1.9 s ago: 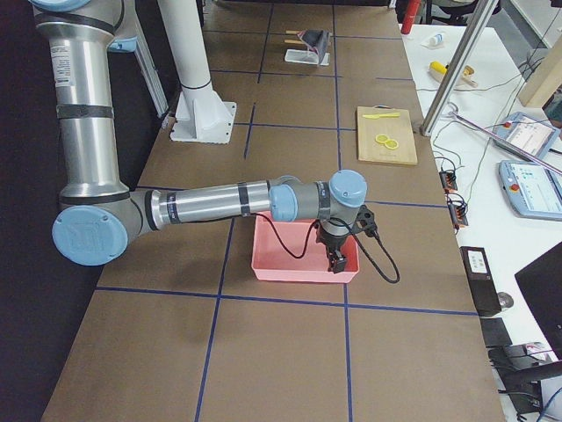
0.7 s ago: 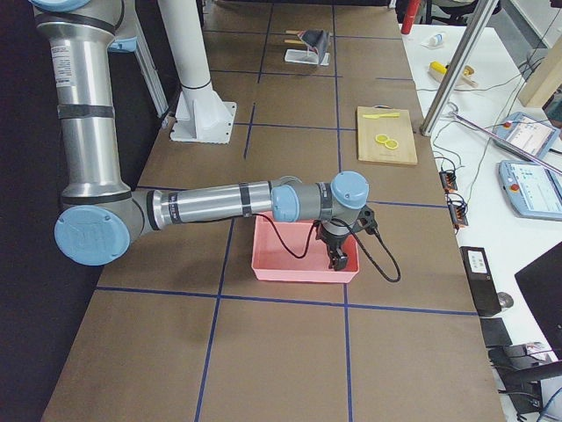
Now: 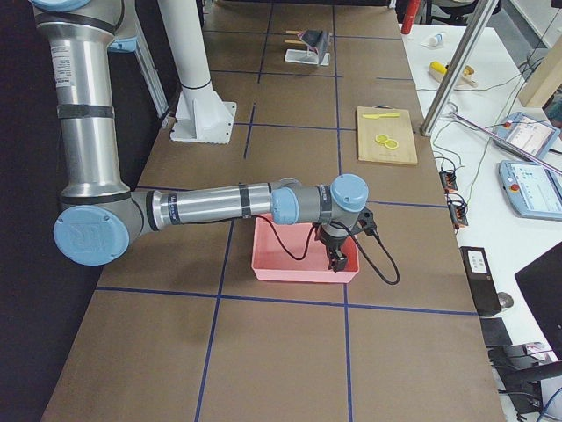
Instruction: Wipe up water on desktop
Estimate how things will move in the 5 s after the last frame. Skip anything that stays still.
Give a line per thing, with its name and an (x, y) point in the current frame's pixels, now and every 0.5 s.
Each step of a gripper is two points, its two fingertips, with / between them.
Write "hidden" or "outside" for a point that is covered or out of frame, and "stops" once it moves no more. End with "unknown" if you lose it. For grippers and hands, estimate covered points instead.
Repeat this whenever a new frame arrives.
grey and pink cloth: (316, 42) (316, 42) (316, 42) (316, 42) (317, 41) (321, 36) (321, 50) (319, 70) (318, 89) (316, 102) (312, 109)
robot's left gripper: outside/(316, 5) (319, 14)/(316, 19) (319, 29)/(316, 36) (321, 34)/(319, 39) (320, 37)/(320, 37) (323, 31)/(323, 32) (328, 33)/(328, 33) (324, 58)/(324, 59) (319, 81)/(320, 82) (317, 94)/(318, 94) (316, 99)/(316, 99)
robot's right gripper: (318, 240)/(331, 267) (319, 233)/(331, 259) (318, 233)/(330, 259) (317, 234)/(329, 260) (317, 234)/(329, 260) (318, 217)/(330, 242) (318, 178)/(328, 201) (323, 143)/(331, 164) (312, 113)/(322, 131) (299, 98)/(309, 114) (290, 95)/(299, 110)

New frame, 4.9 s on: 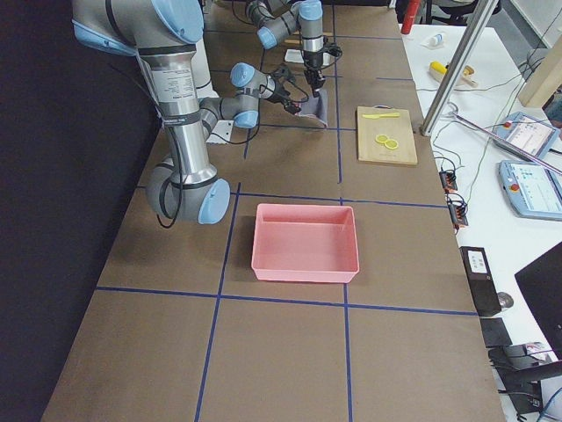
grey and pink cloth: (313, 108) (308, 111) (303, 111) (299, 111) (299, 114) (299, 117) (301, 122) (309, 142) (298, 163) (292, 171) (297, 159)
robot's left gripper: (317, 98)/(317, 98) (311, 101)/(311, 101) (306, 101)/(306, 101) (303, 101)/(303, 102) (303, 101)/(303, 102) (301, 97)/(304, 99) (304, 79)/(311, 81) (315, 71)/(320, 73) (325, 62)/(331, 65) (333, 52)/(338, 57) (339, 41)/(344, 48)
robot's right gripper: (290, 96)/(300, 111) (291, 96)/(300, 110) (293, 99)/(302, 112) (295, 100)/(302, 111) (300, 108)/(301, 110) (299, 110)/(300, 110) (301, 117)/(301, 118) (309, 139)/(309, 140) (295, 172)/(295, 173) (291, 163)/(291, 164) (295, 138)/(295, 139)

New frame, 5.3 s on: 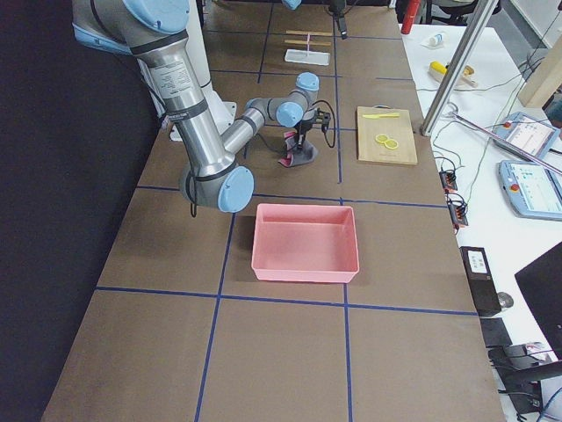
grey and pink cloth: (299, 152) (299, 183) (297, 164) (295, 138) (294, 152) (295, 147) (295, 142) (296, 145) (298, 165) (300, 190) (302, 216)
robot's left gripper: (341, 34)/(345, 42) (341, 20)/(343, 29) (336, 15)/(335, 24) (329, 1)/(326, 9) outside/(319, 6) outside/(315, 3) outside/(312, 3) outside/(309, 3) stops
robot's right gripper: (300, 148)/(299, 149) (300, 184)/(300, 185) (298, 158)/(298, 159) (296, 131)/(296, 131) (295, 151)/(295, 152) (296, 181)/(296, 182) (295, 147)/(295, 147) (297, 135)/(296, 136) (299, 158)/(299, 159) (305, 188)/(305, 190) (298, 234)/(298, 236)

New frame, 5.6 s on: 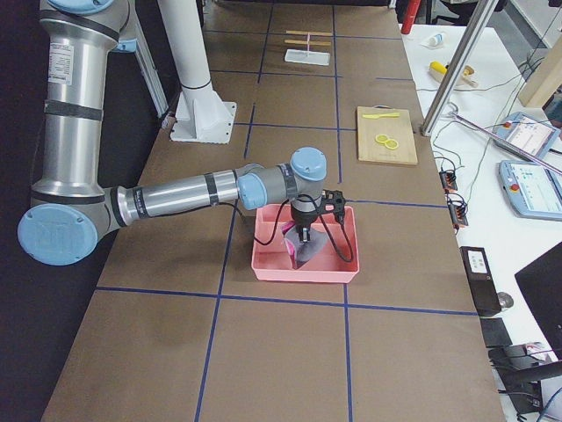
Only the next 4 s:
robot's right gripper: (302, 238)/(303, 239) (305, 229)/(306, 234) (306, 217)/(309, 240) (306, 229)/(310, 256) (301, 254)/(305, 283) (300, 263)/(303, 294) stops

